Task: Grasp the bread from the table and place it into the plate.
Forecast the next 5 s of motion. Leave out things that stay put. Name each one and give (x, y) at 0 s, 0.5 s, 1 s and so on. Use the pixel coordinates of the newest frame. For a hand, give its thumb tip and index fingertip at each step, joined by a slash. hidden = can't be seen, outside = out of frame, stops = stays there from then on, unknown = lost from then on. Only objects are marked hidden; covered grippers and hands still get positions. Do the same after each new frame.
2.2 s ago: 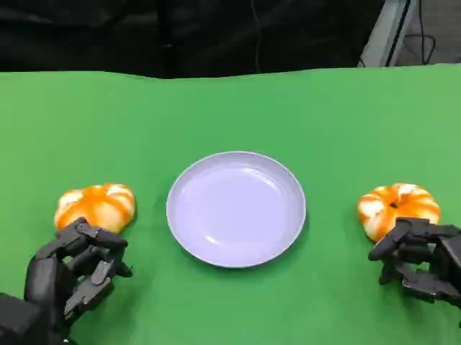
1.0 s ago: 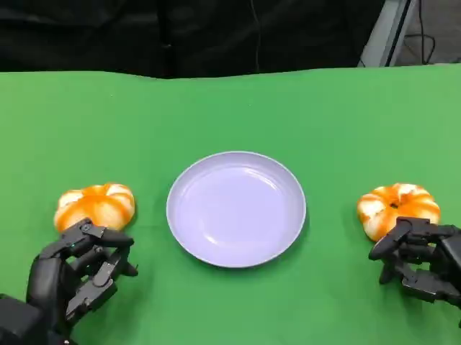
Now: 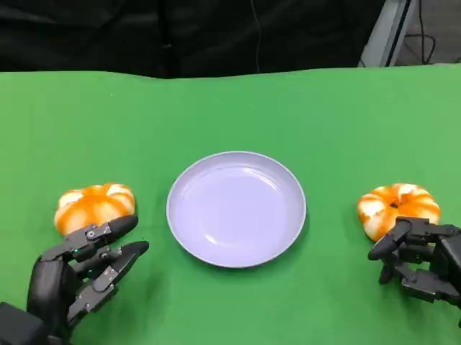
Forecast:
left robot hand: (136, 255)/(137, 219) (137, 254)/(134, 204) (136, 256)/(128, 198) (123, 255)/(110, 192) (119, 254)/(107, 191) (113, 252)/(101, 188) (111, 251)/(102, 187) (113, 252)/(106, 187) (115, 252)/(111, 187) (115, 252)/(112, 187) (108, 251)/(103, 188)

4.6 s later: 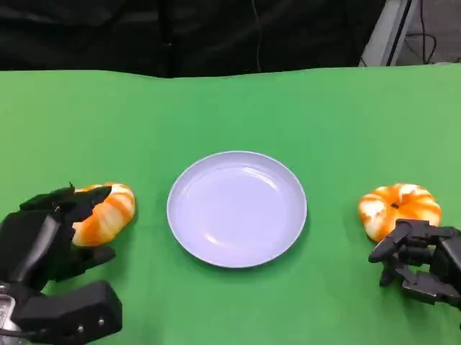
left robot hand: (115, 252)/(112, 188) (106, 251)/(101, 188) (105, 252)/(98, 190) (105, 254)/(97, 191) (113, 250)/(105, 186) (122, 245)/(115, 180) (128, 240)/(121, 175) (128, 240)/(121, 175) (128, 240)/(121, 175) (124, 243)/(118, 181) (121, 245)/(115, 184)

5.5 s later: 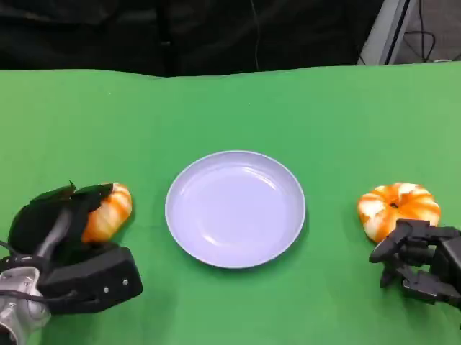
orange and white bread: (94, 213) (94, 213) (94, 213) (94, 211) (92, 211) (89, 208) (92, 201) (95, 194) (105, 186) (126, 181) (149, 179)
left robot hand: (119, 247)/(113, 185) (119, 246)/(113, 185) (118, 245)/(114, 185) (112, 244)/(115, 185) (107, 241)/(115, 185) (105, 234)/(110, 193) (109, 229)/(113, 188) (112, 223)/(115, 181) (121, 216)/(126, 175) (139, 211)/(147, 169) (160, 211)/(170, 169)

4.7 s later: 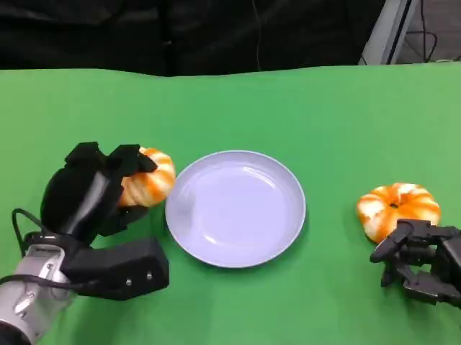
orange and white bread: (135, 178) (158, 179) (180, 180) (200, 191) (212, 200) (220, 201) (227, 200) (232, 203) (233, 209) (235, 212) (236, 214)
left robot hand: (148, 209)/(156, 167) (169, 212)/(179, 170) (189, 215)/(201, 172) (207, 226)/(220, 183) (219, 233)/(233, 191) (226, 233)/(242, 191) (232, 231)/(249, 189) (235, 233)/(254, 190) (238, 242)/(255, 191) (244, 246)/(255, 185) (247, 243)/(256, 179)

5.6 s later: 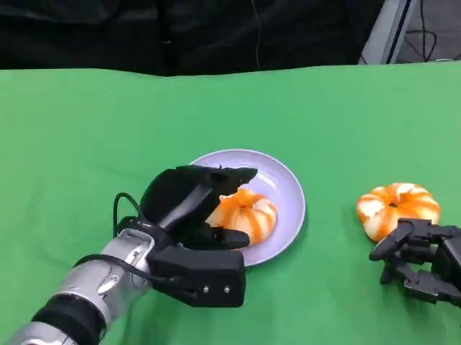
left robot hand: (249, 239)/(257, 171) (251, 237)/(258, 169) (248, 239)/(255, 170) (227, 232)/(229, 162) (207, 224)/(203, 155) (181, 223)/(173, 155) (148, 231)/(137, 165) (122, 240)/(107, 177) (123, 248)/(107, 194) (135, 257)/(119, 208) (133, 256)/(139, 238)

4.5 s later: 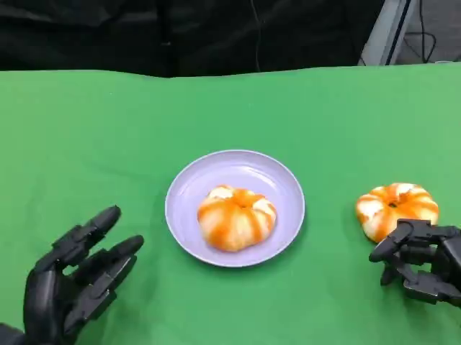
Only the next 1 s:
left robot hand: (135, 257)/(119, 208) (133, 256)/(139, 238) (121, 262)/(130, 252)

